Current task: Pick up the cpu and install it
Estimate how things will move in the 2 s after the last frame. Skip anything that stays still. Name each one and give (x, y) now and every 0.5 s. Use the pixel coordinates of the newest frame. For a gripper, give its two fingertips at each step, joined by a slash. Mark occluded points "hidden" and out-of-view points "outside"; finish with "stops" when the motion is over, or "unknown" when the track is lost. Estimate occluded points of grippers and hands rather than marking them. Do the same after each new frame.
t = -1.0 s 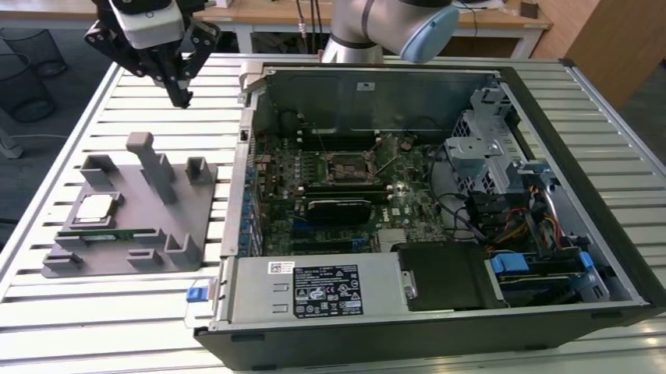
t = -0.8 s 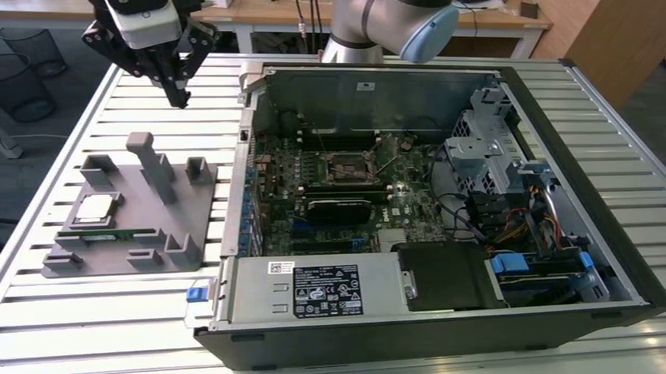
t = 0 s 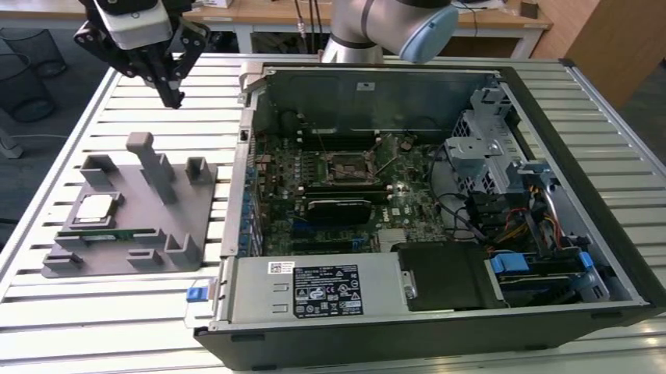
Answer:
gripper: (178, 111)/(178, 111) (175, 111)/(174, 111) (171, 111)/(170, 111) (167, 112)/(167, 112) (163, 112)/(163, 112)

